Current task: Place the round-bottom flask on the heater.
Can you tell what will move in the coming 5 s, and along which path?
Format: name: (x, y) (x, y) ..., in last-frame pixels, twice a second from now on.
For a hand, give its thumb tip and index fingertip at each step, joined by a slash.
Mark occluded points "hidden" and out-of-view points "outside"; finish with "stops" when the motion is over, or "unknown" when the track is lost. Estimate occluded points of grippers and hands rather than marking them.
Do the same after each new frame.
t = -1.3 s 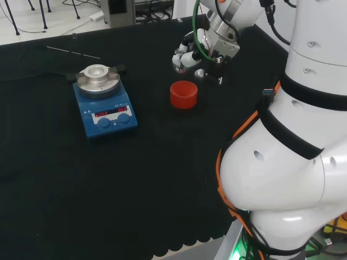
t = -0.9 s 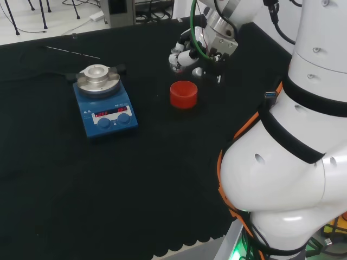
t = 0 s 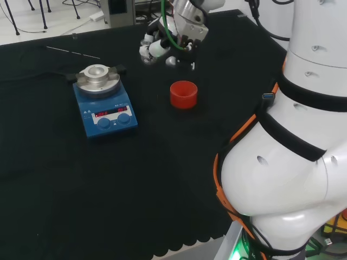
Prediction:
clear glass round-bottom flask: (147, 56) (132, 56) (117, 57) (101, 57) (98, 59) (95, 61) (94, 63) (92, 65) (93, 66) stops
five-fingered robot hand: (144, 51)/(145, 44) (128, 51)/(129, 44) (113, 51)/(114, 44) (98, 51)/(98, 44) (95, 53)/(95, 46) (92, 55)/(92, 48) (90, 58)/(90, 50) (89, 60)/(89, 53) (89, 62)/(89, 54) (91, 63)/(91, 55) (92, 64)/(92, 56)

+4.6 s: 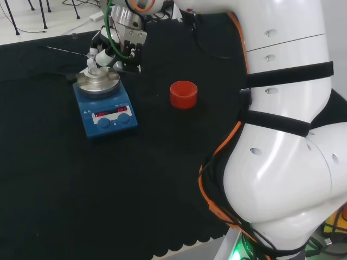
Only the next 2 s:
five-fingered robot hand: (91, 63)/(91, 55) (92, 64)/(92, 56) (92, 62)/(92, 56) (92, 60)/(92, 49) (94, 58)/(95, 41)

